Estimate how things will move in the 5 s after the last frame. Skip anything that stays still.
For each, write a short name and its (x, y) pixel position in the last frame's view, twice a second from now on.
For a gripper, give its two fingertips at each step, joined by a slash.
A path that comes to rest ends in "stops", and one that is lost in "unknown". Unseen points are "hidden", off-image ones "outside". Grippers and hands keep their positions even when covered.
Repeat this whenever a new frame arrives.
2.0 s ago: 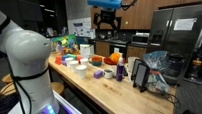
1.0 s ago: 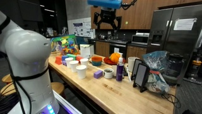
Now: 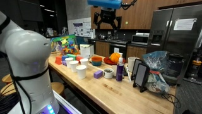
gripper: (112, 36)/(99, 33) (112, 36)/(99, 33) (112, 36)/(99, 33) (112, 37)/(99, 33) (107, 45)/(93, 42) (101, 49)/(88, 48) (98, 44)/(86, 46) (92, 51)/(80, 52) (91, 56)/(79, 57) (93, 54)/(82, 55) (93, 55)/(82, 56)

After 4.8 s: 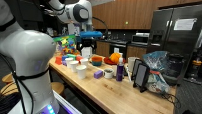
white paper cup: (81, 72) (81, 72) (81, 72) (81, 72) (82, 72) (83, 72) (83, 68) (83, 61) (83, 53) (80, 52) (80, 52)
gripper: (93, 54)/(82, 56) (93, 56)/(83, 58) (92, 62)/(83, 64) (91, 67)/(82, 69) (90, 68)/(84, 70) (87, 71)/(86, 71) (86, 70)/(86, 70) (88, 59)/(88, 59) (86, 51)/(86, 52) (83, 51)/(83, 51) (83, 50)/(83, 50)

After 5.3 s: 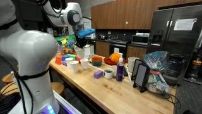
white paper cup: (80, 52) (81, 54) (82, 55) (83, 57) (84, 58) (84, 60) (84, 62) stops
gripper: (83, 51)/(83, 51) (84, 52)/(84, 52) (85, 53)/(85, 53) (86, 55)/(86, 55) (87, 57)/(87, 57) (87, 58)/(87, 58) (87, 59)/(85, 60) (88, 57)/(82, 60) (85, 54)/(79, 57) (79, 54)/(72, 57) (72, 55)/(66, 59)

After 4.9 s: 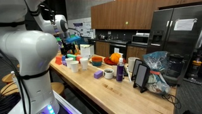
gripper: (74, 55)/(67, 58) (69, 57)/(62, 61) (67, 57)/(61, 61) (67, 57)/(61, 61) (69, 59)/(62, 63) (72, 59)/(66, 63) (79, 56)/(73, 60) (79, 55)/(73, 60) (75, 55)/(69, 60) (72, 56)/(66, 61) (70, 57)/(64, 62)

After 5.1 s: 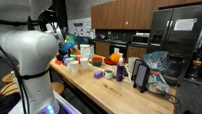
white paper cup: (69, 63) (69, 63) (69, 63) (70, 63) (70, 62) (73, 57) (79, 50) (84, 46) (87, 47) (85, 50) (82, 53)
gripper: (70, 58)/(64, 63) (69, 62)/(63, 67) (69, 66)/(67, 68) (68, 68)/(68, 68) (69, 66)/(69, 66) (72, 61)/(71, 61) (78, 53)/(78, 54) (84, 50)/(84, 50) (86, 50)/(86, 51) (83, 54)/(83, 54) (80, 56)/(80, 56)

